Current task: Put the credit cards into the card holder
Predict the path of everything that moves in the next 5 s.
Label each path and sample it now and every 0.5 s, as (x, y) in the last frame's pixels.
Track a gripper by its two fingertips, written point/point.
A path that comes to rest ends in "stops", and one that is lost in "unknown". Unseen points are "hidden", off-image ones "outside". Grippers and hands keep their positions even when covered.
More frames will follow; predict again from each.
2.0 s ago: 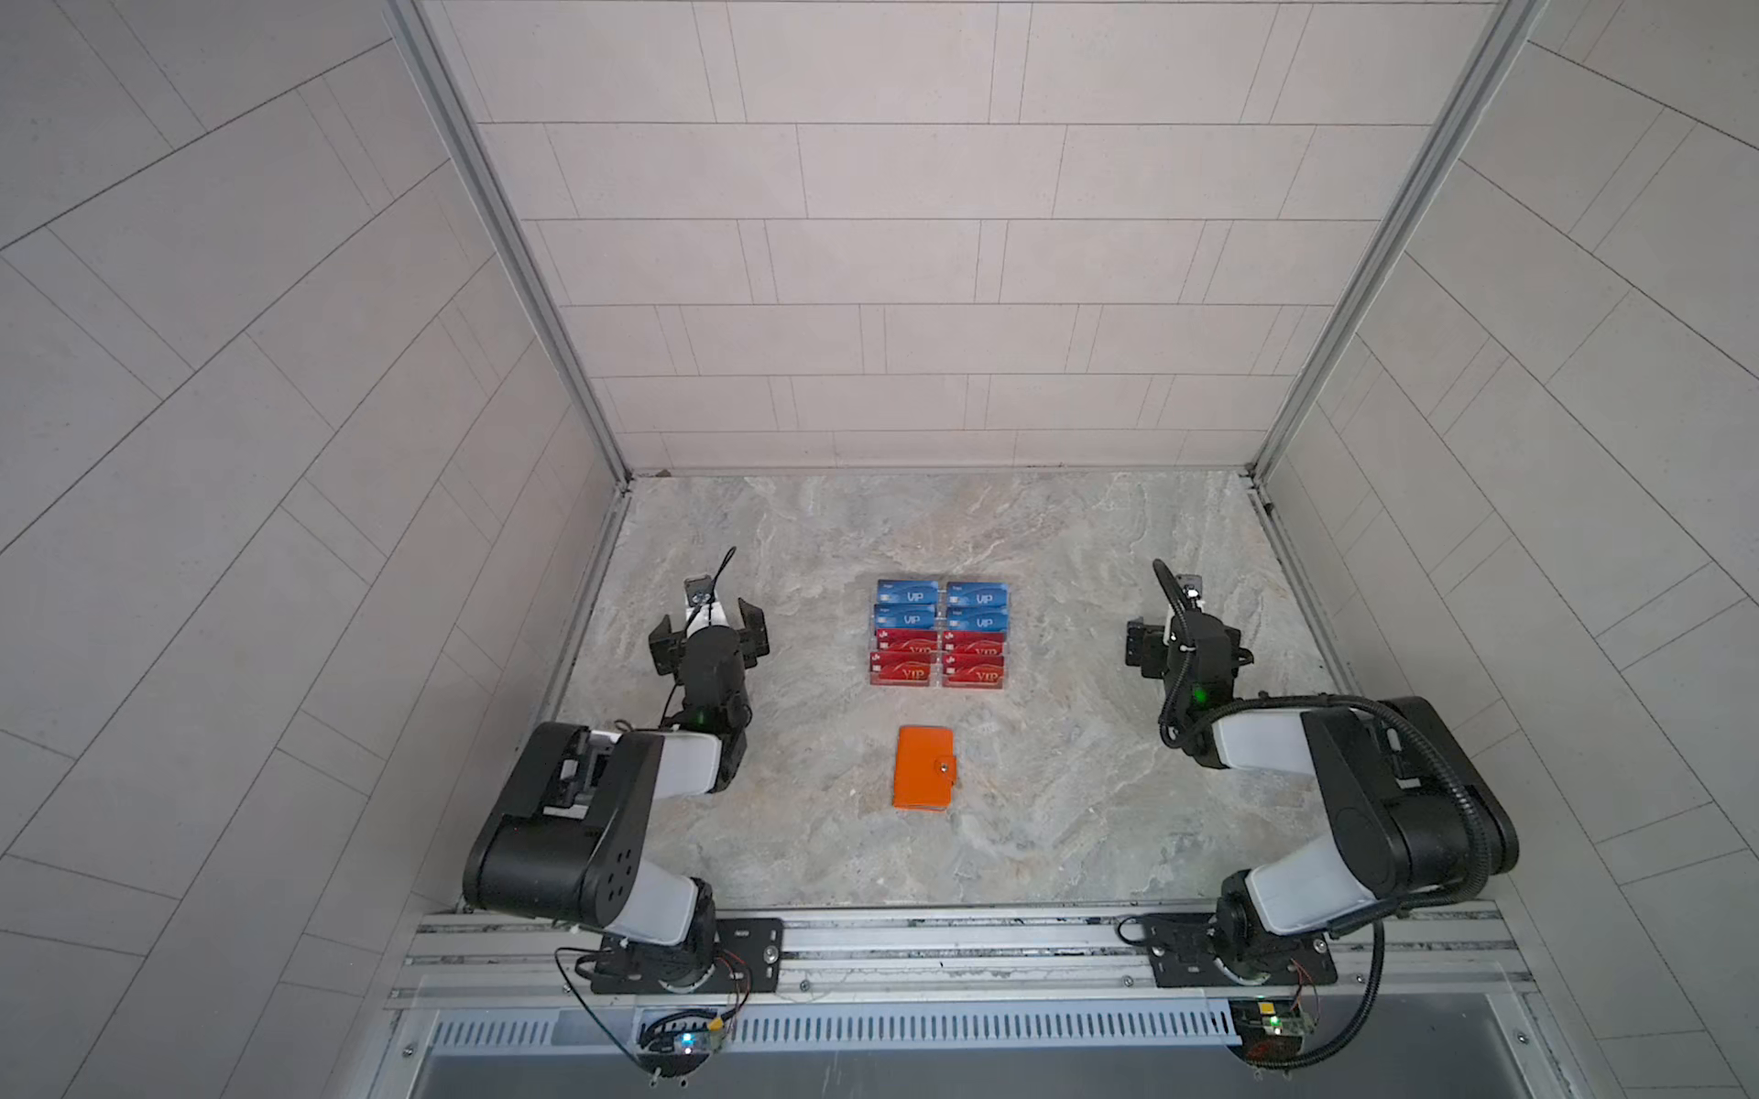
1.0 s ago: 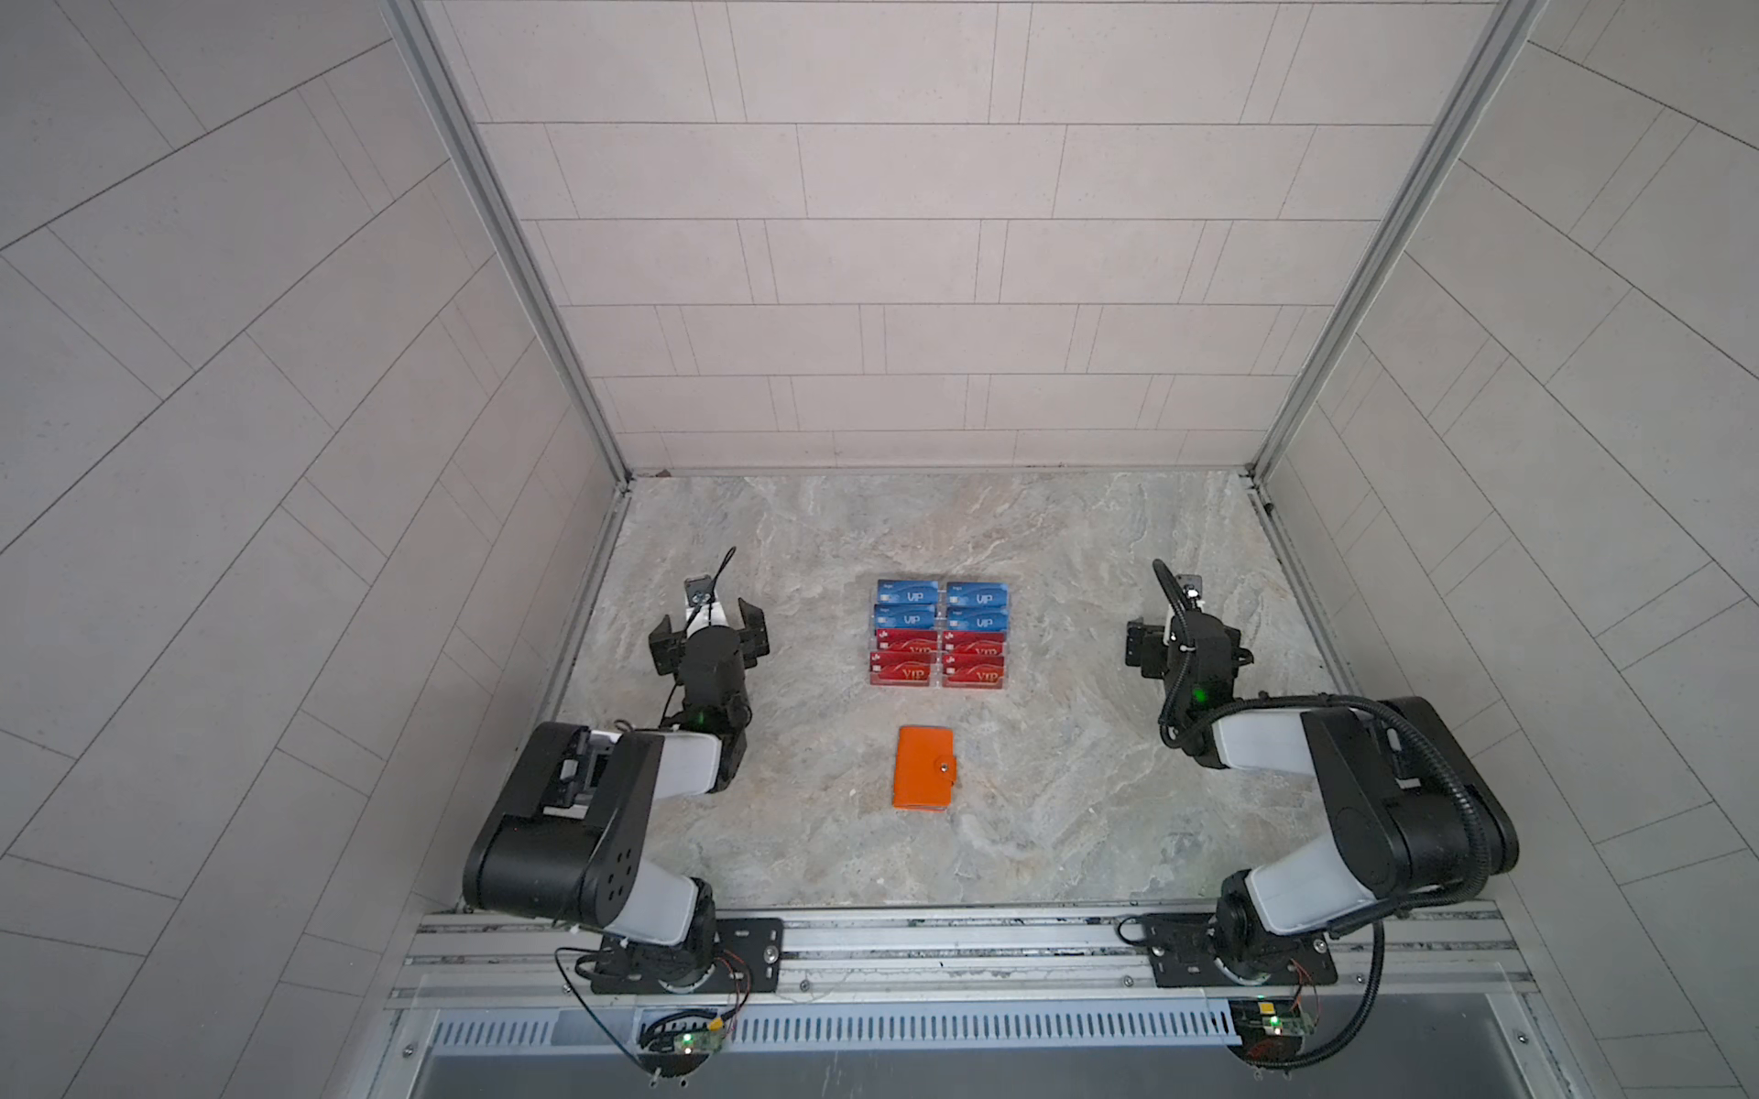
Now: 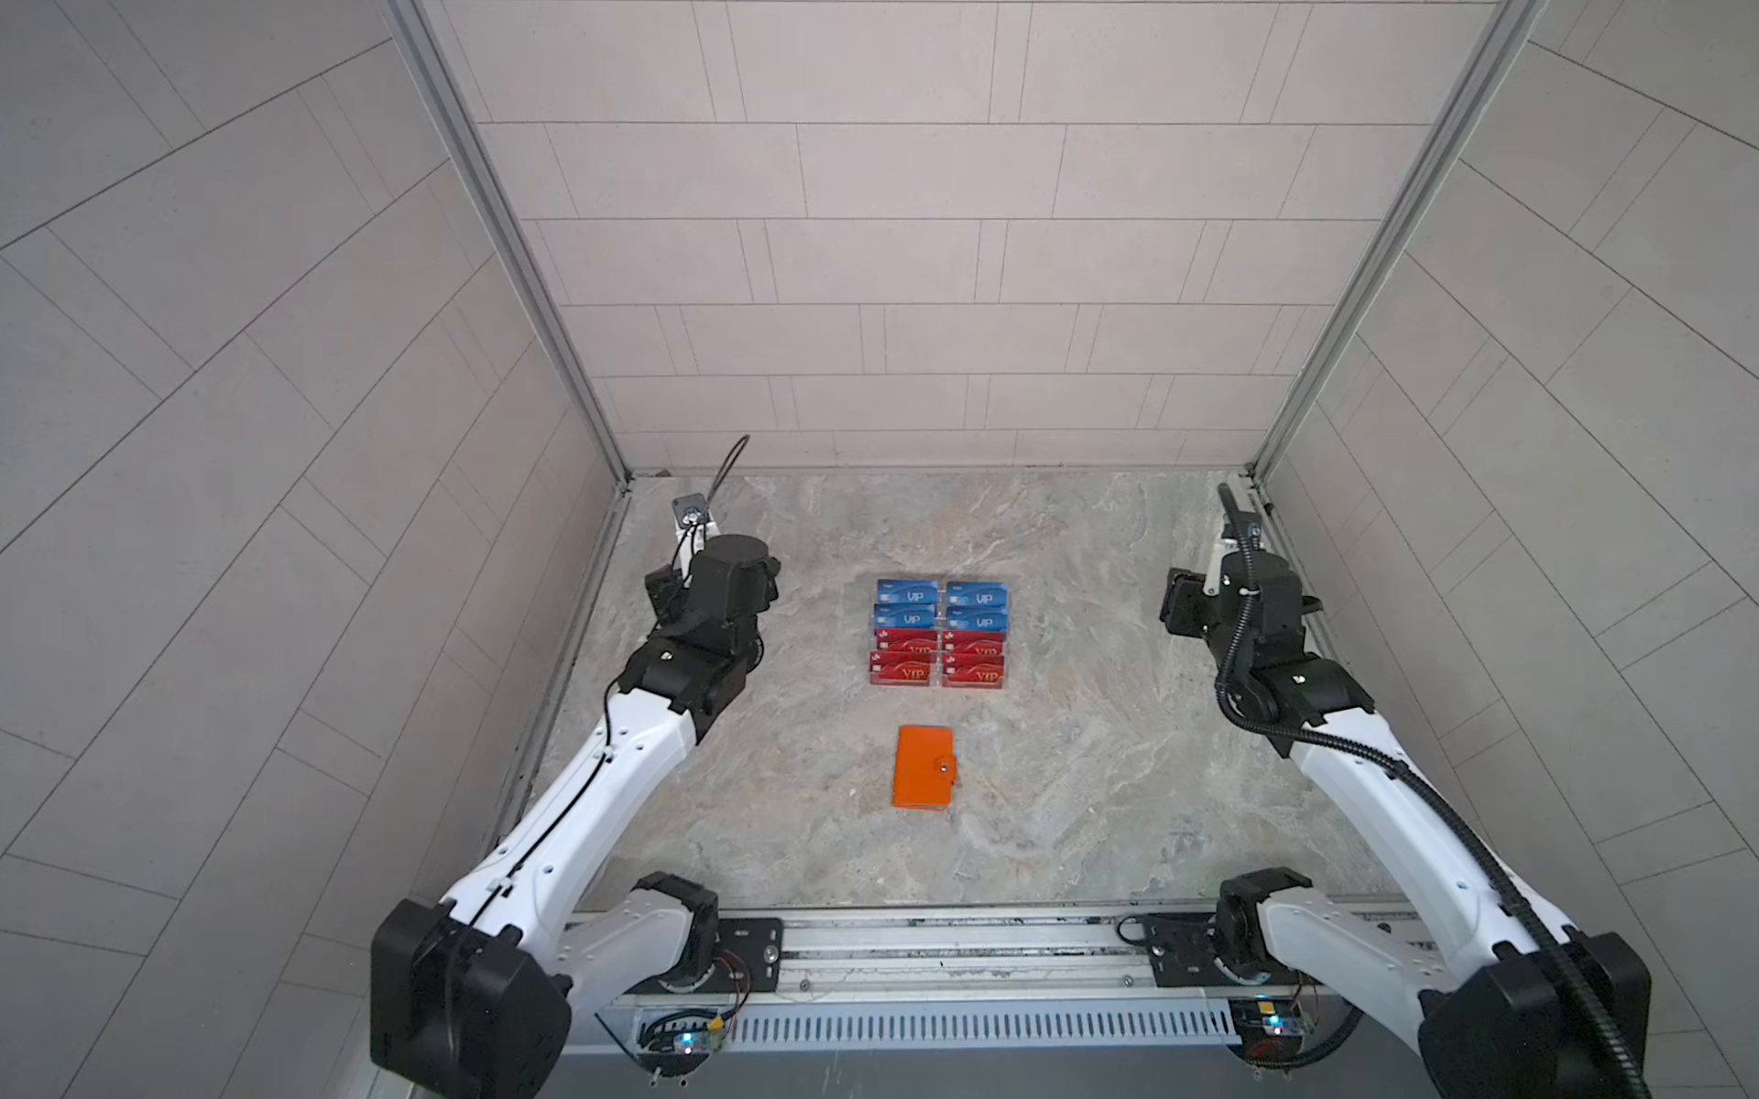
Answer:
orange card holder: (923, 767) (923, 767) (923, 767) (924, 765) (926, 761) (927, 758) (929, 758) (931, 749) (929, 717) stops
left gripper: (660, 585)/(764, 566) (825, 692)/(825, 651) (858, 739)/(858, 715) (880, 742)/(881, 726) (903, 753)/(903, 739) (916, 755)/(920, 739) (922, 753)/(929, 740) (926, 747)/(928, 739) (924, 720)/(927, 712) stops
right gripper: (1174, 585)/(1297, 596) (1006, 736)/(1011, 701) (952, 777)/(952, 749) (947, 779)/(947, 756) (951, 772)/(951, 758) (951, 769)/(951, 758) (951, 769)/(951, 758) (953, 759)/(952, 748) (961, 712)/(958, 699) (949, 722)/(947, 708) (950, 722)/(948, 711)

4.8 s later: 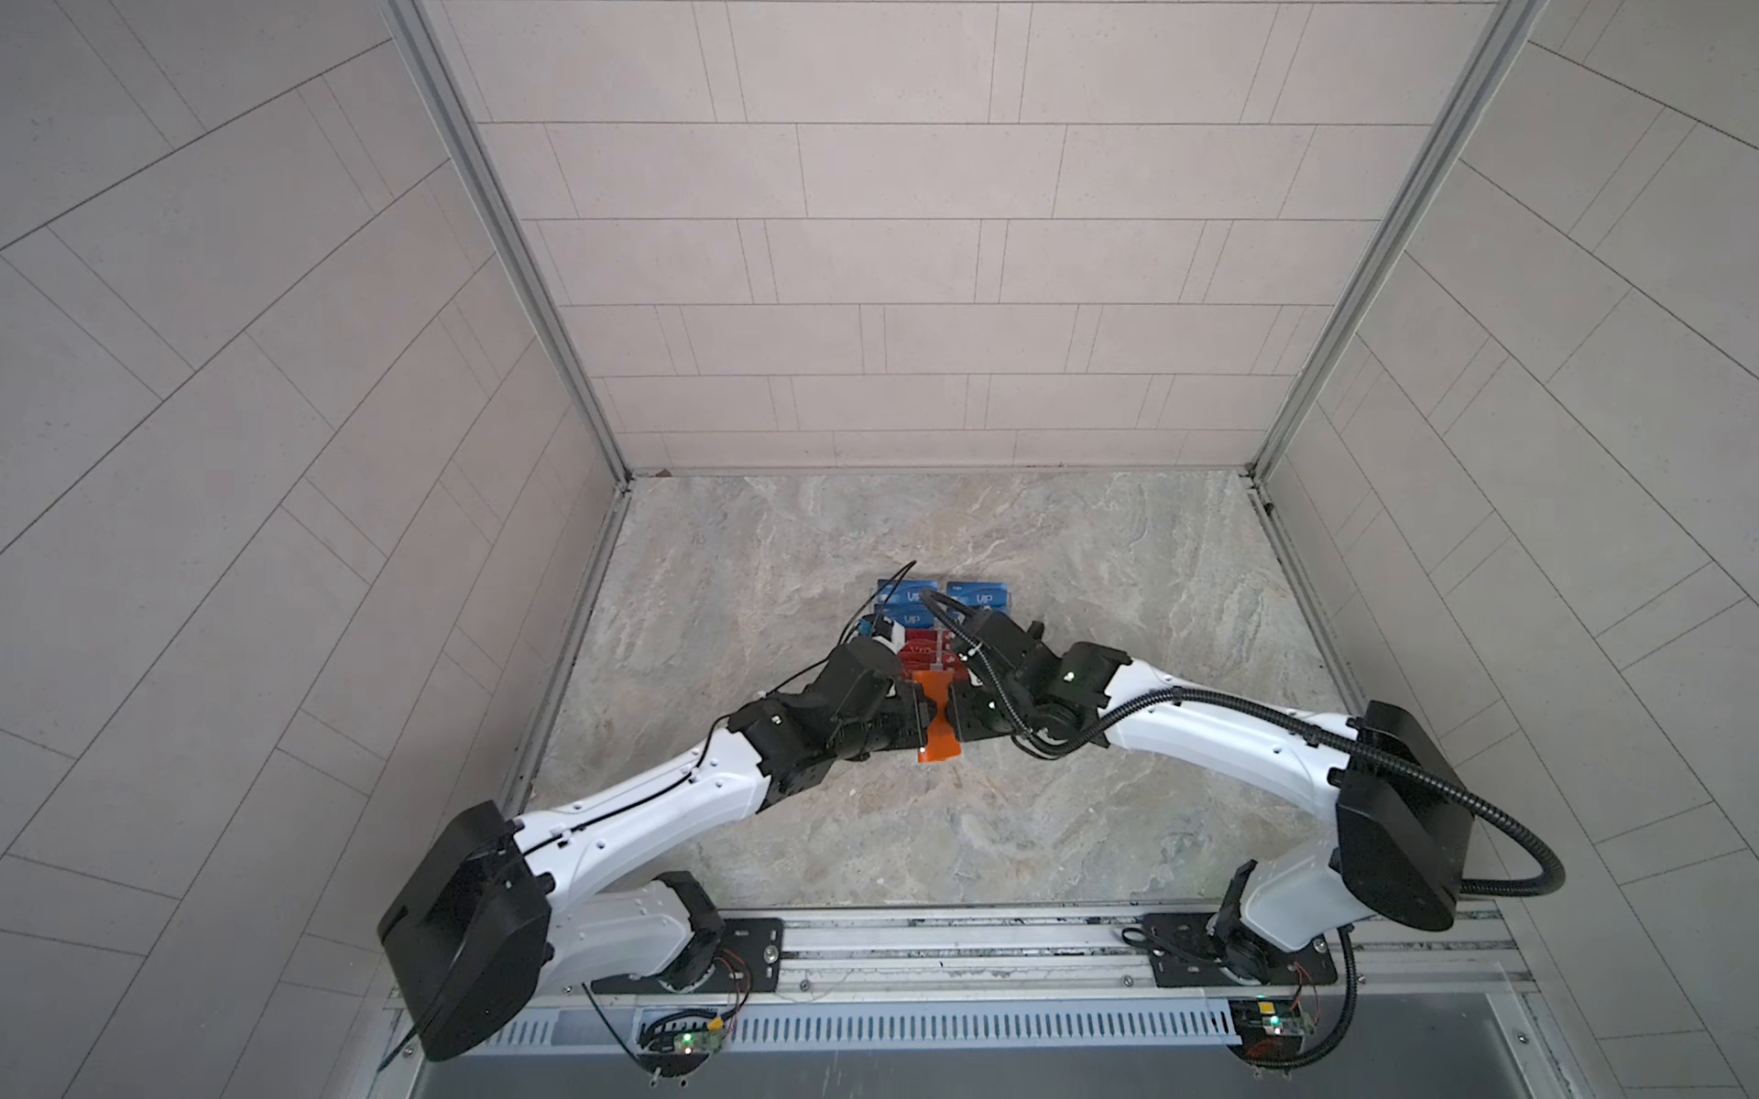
orange card holder: (934, 717) (933, 717) (939, 712) (947, 717) (954, 725) (960, 728) (962, 726) (964, 724) stops
right gripper: (951, 723)/(948, 712) (949, 721)/(946, 710) (968, 717)/(965, 704) (979, 717)/(977, 707) (984, 717)/(981, 709) (992, 727)/(991, 717) (993, 725)/(991, 716) (994, 719)/(993, 709) stops

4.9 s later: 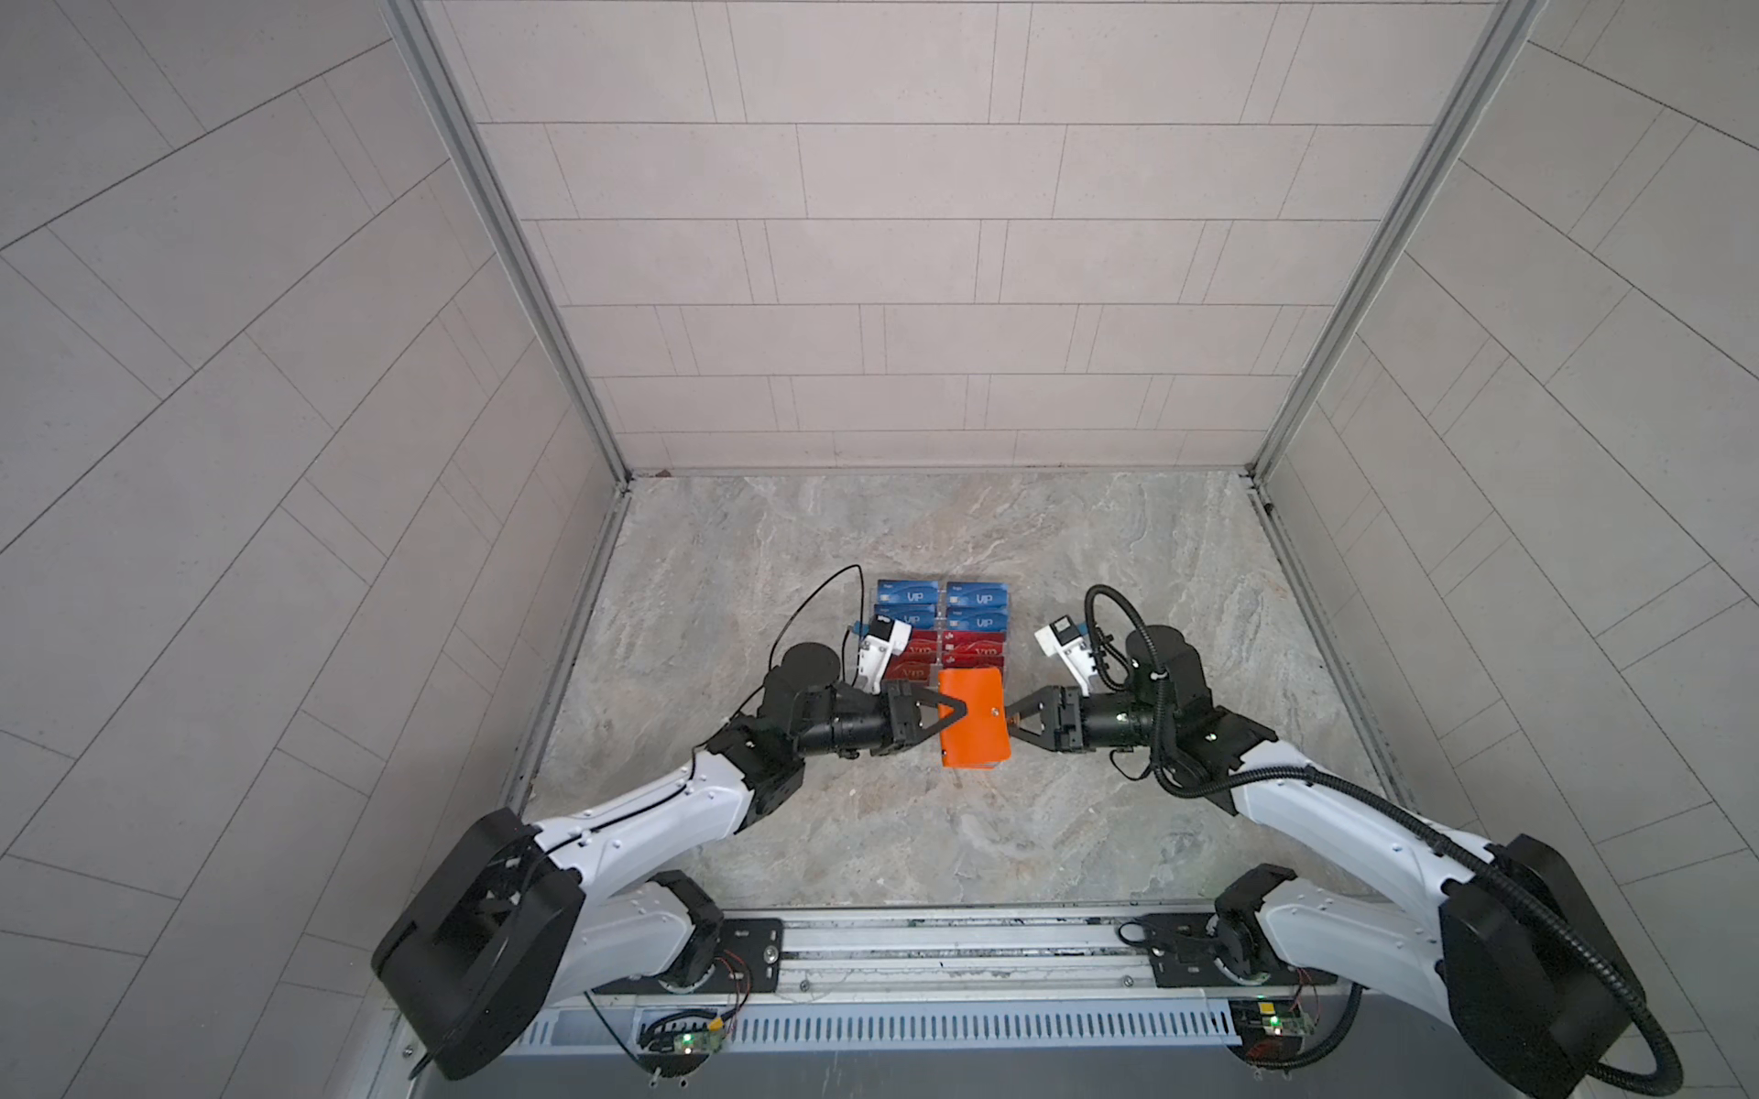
orange card holder: (973, 717) (978, 709) (977, 698) (966, 686) (950, 665) (939, 649) (934, 647) (933, 651) (934, 656) (931, 665) (926, 675)
left gripper: (965, 712)/(967, 706) (968, 703)/(971, 698) (967, 693)/(969, 686) (957, 681)/(960, 671) (919, 673)/(915, 648) (931, 664)/(929, 632) (965, 658)/(969, 632) (965, 660)/(970, 642) (949, 667)/(952, 656) (928, 676)/(931, 667) (911, 690)/(914, 681)
right gripper: (1006, 720)/(1006, 709) (1011, 718)/(1009, 699) (1011, 712)/(1008, 687) (1001, 700)/(999, 675) (986, 677)/(983, 654) (970, 662)/(967, 641) (963, 659)/(960, 642) (962, 663)/(959, 646) (960, 669)/(957, 653) (949, 673)/(946, 662) (941, 679)/(939, 670)

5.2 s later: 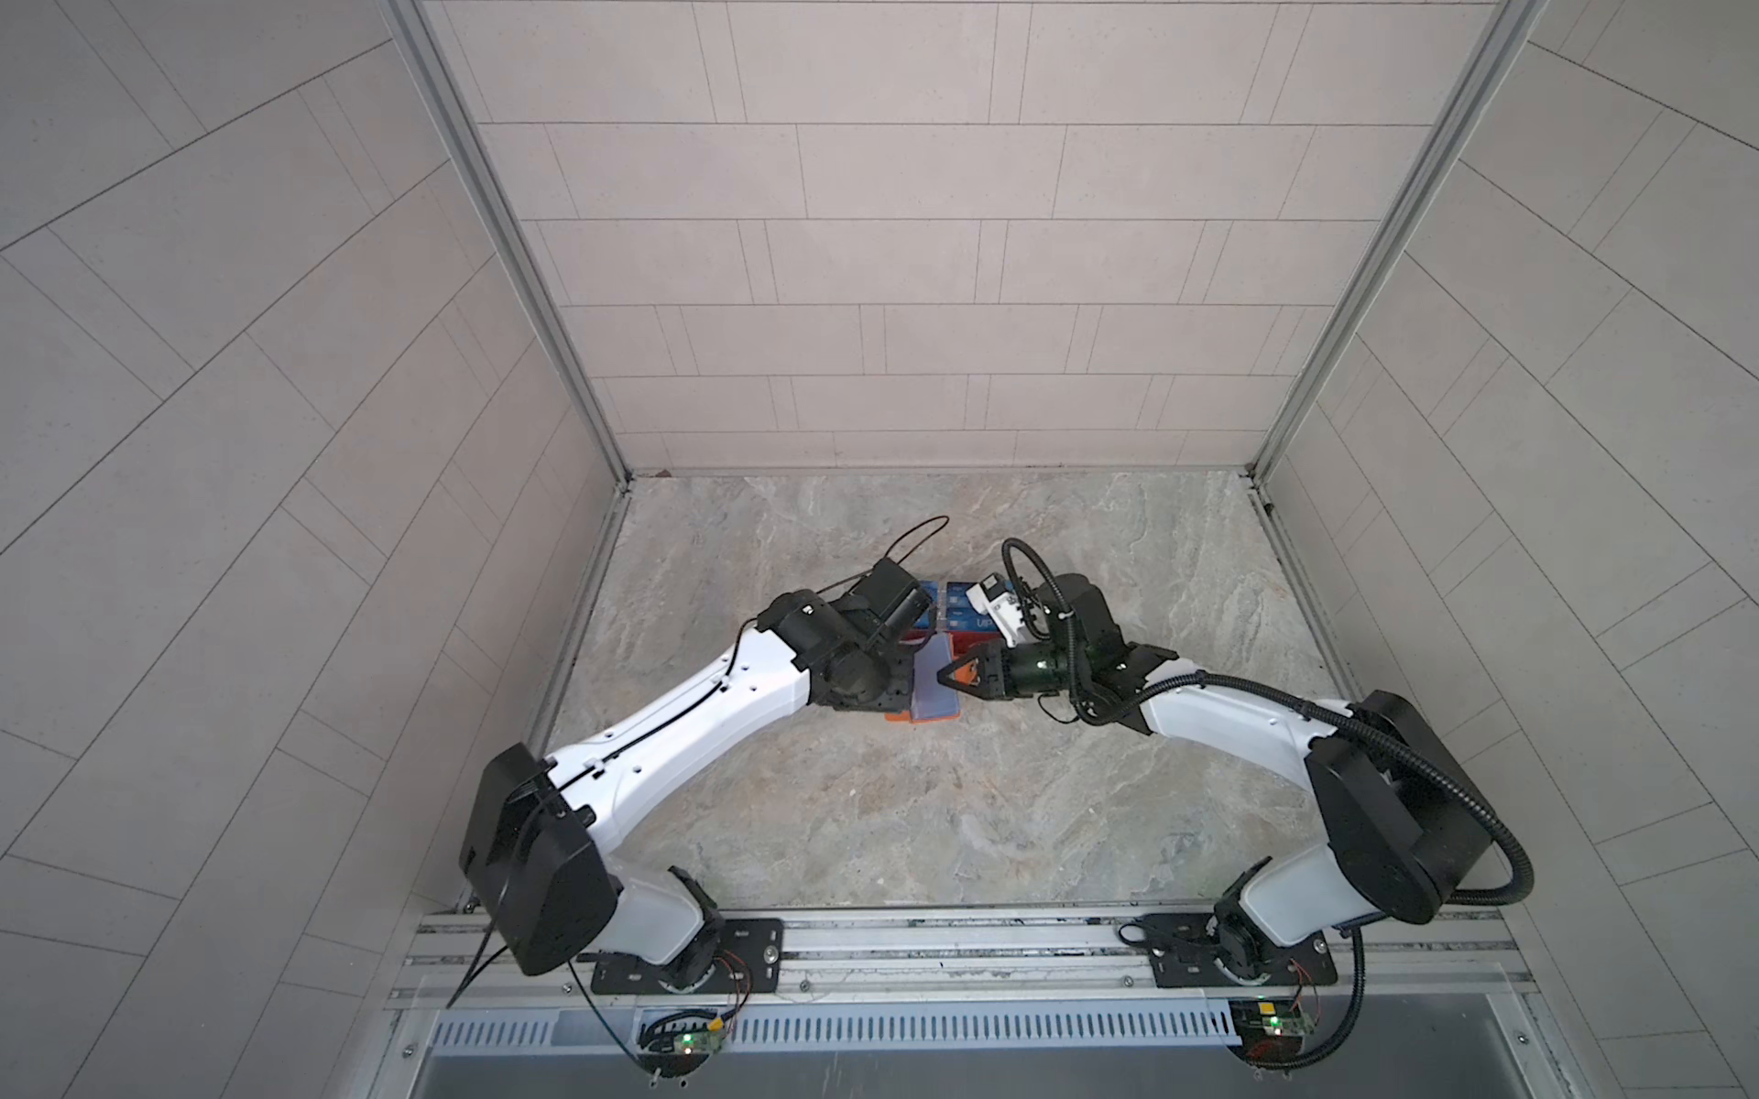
orange card holder: (923, 679) (928, 697) (935, 725) (938, 759) stops
left gripper: (907, 698)/(910, 690) (900, 714)/(903, 706) (902, 737)/(905, 729) (916, 762)/(919, 753) (918, 765)/(921, 757) (906, 774)/(909, 765) (894, 777)/(897, 768) (905, 735)/(908, 724) (943, 729)/(945, 721) (922, 756)/(925, 747) (907, 776)/(910, 768)
right gripper: (940, 681)/(937, 673) (951, 697)/(949, 689) (969, 719)/(966, 711) (980, 732)/(977, 724) (961, 762)/(959, 754) (959, 768)/(956, 759) (956, 772)/(953, 764) (951, 772)/(948, 764) (952, 772)/(950, 764) (963, 774)/(960, 766) (974, 781)/(971, 773)

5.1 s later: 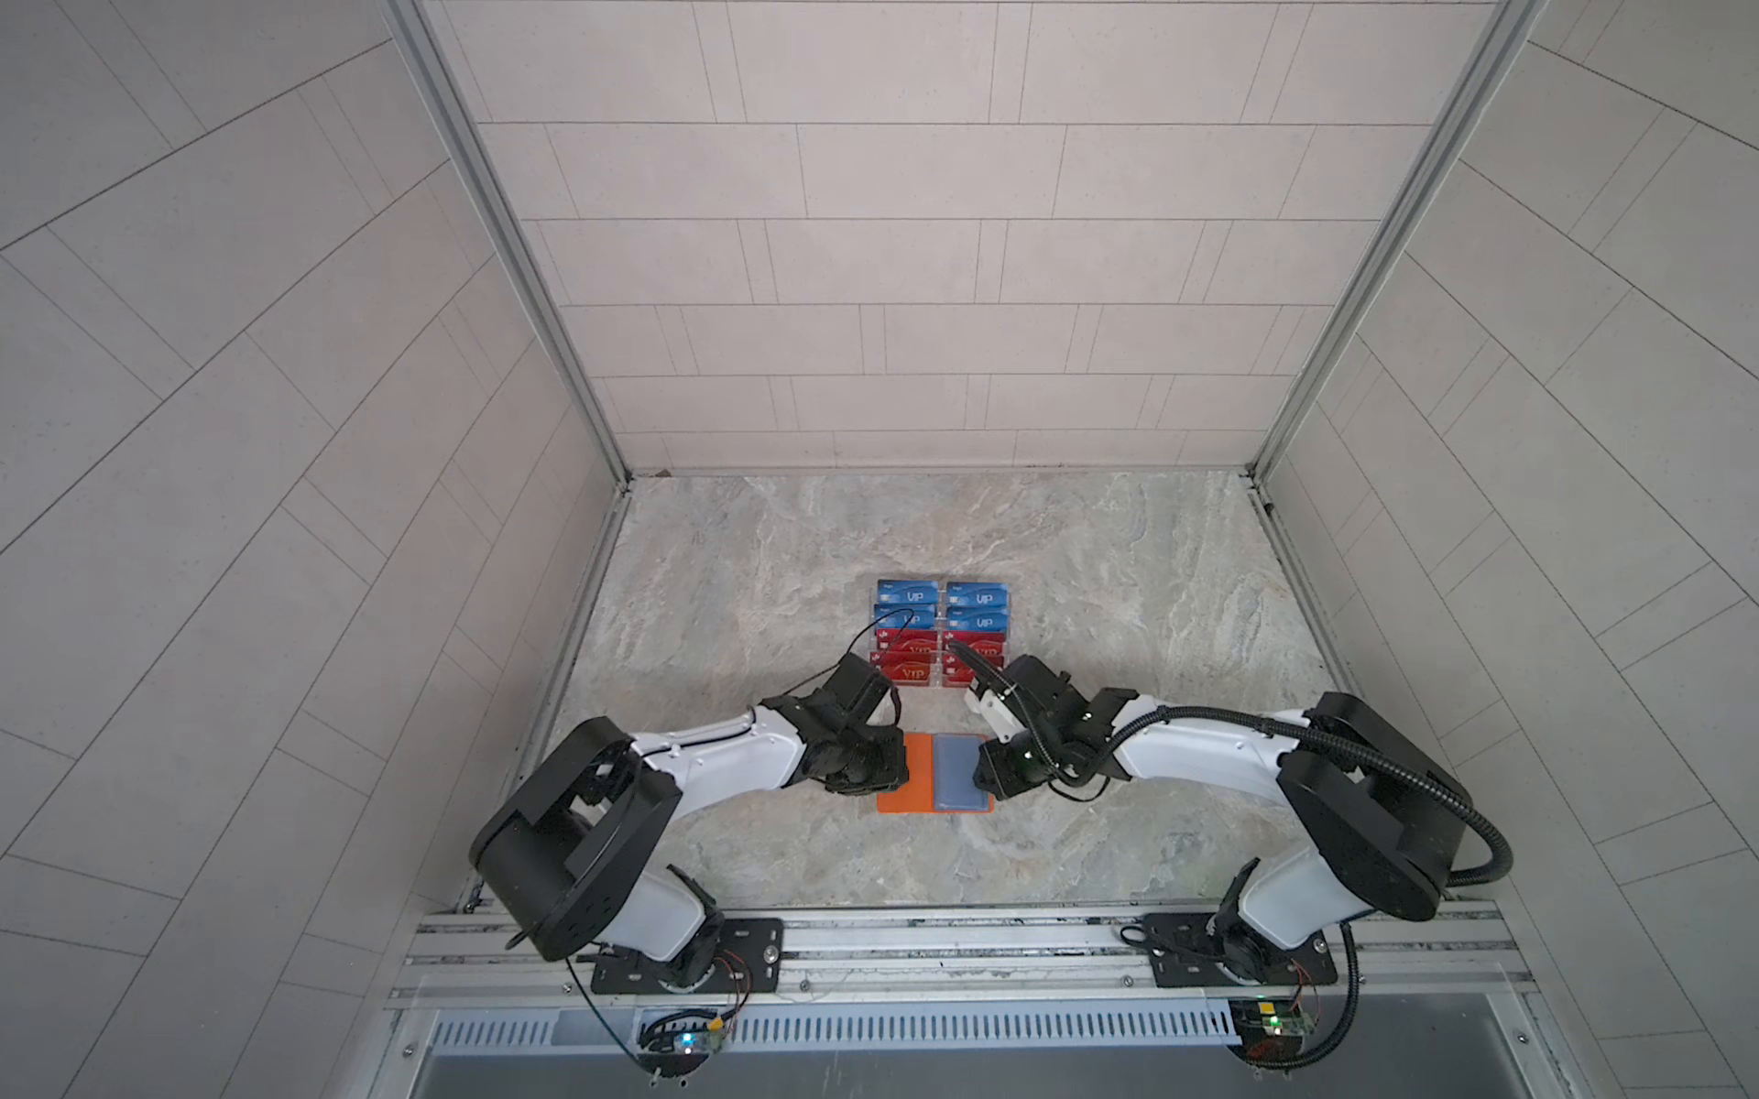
left gripper: (904, 780)/(907, 772) (923, 758)/(926, 750) (942, 763)/(945, 752) stops

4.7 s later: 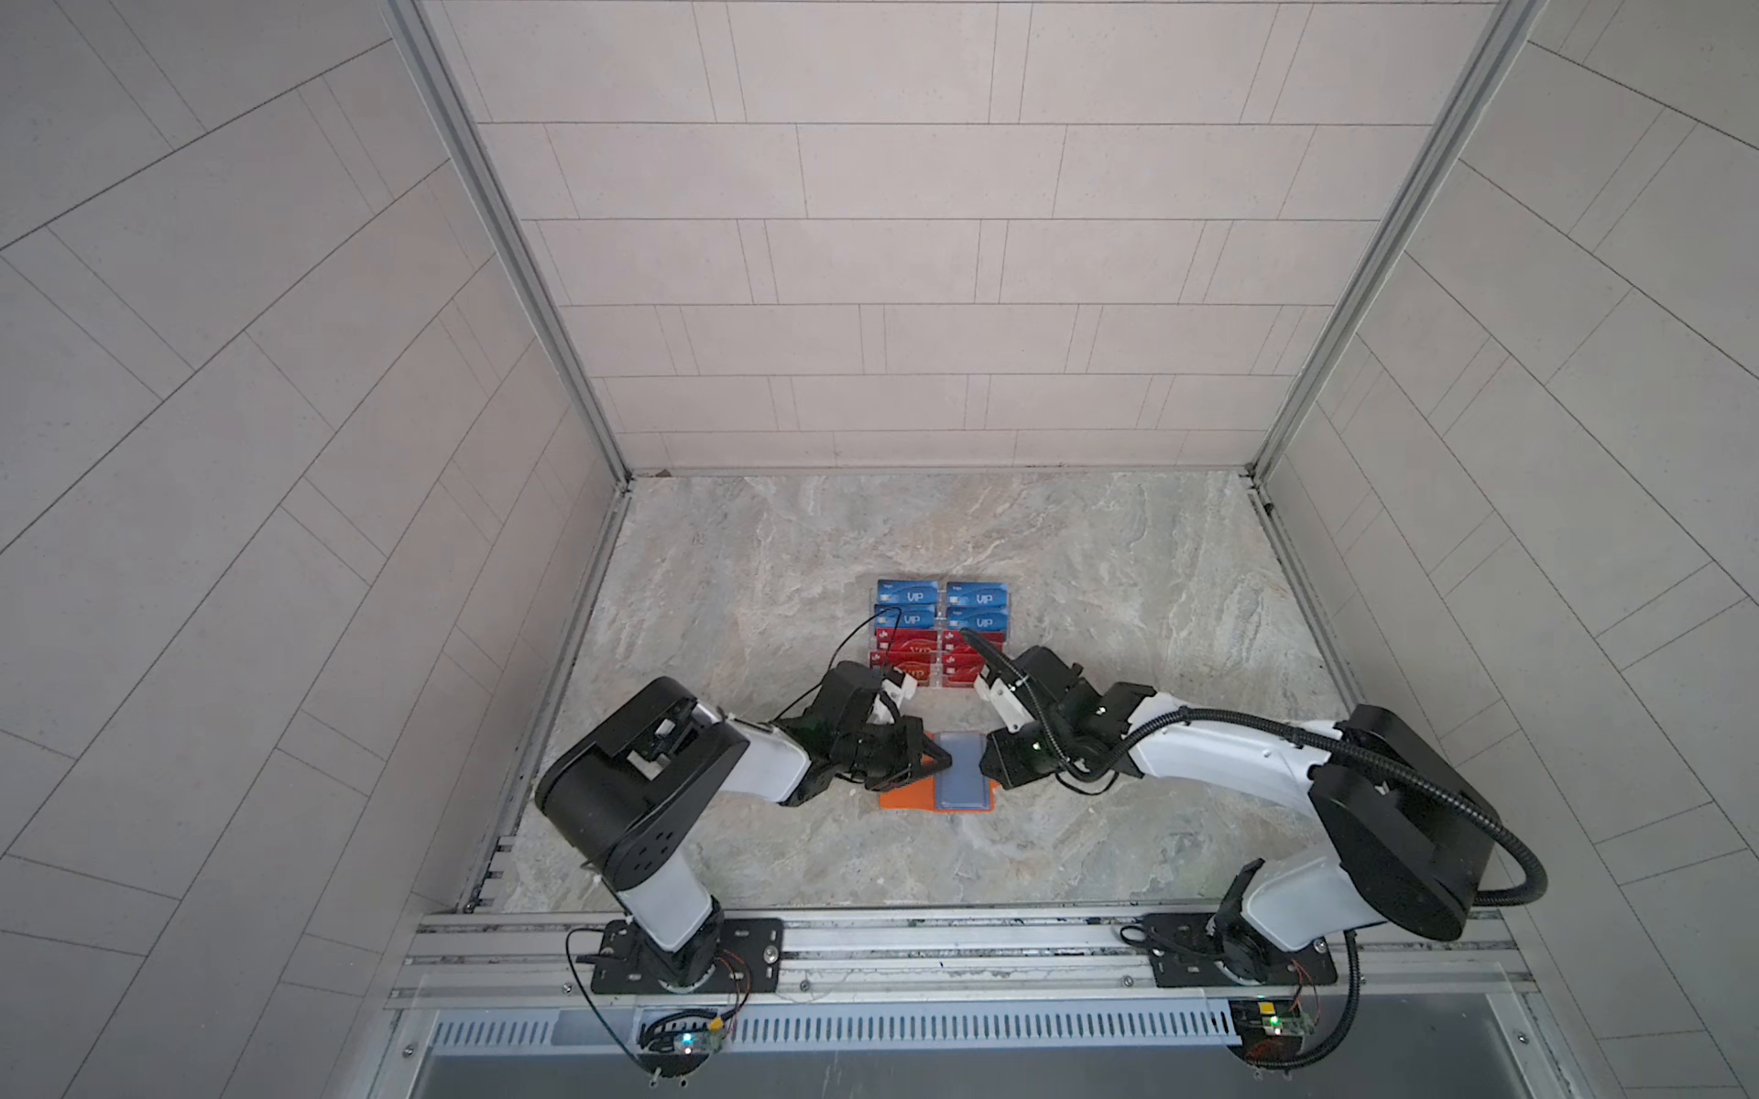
left gripper: (951, 764)/(954, 758) (945, 767)/(948, 761) (945, 767)/(948, 761) (927, 759)/(930, 751) (909, 751)/(912, 740) (903, 751)/(906, 741) (909, 761)/(912, 753) (914, 786)/(917, 778) (909, 801)/(911, 793) stops
right gripper: (984, 772)/(981, 764) (984, 772)/(981, 764) (976, 772)/(973, 764) (958, 772)/(956, 764) (941, 772)/(939, 764) (928, 770)/(925, 762) (927, 764)/(924, 756) (934, 725)/(930, 717) (949, 679)/(943, 669) (957, 662)/(951, 651) (958, 657)/(951, 646)

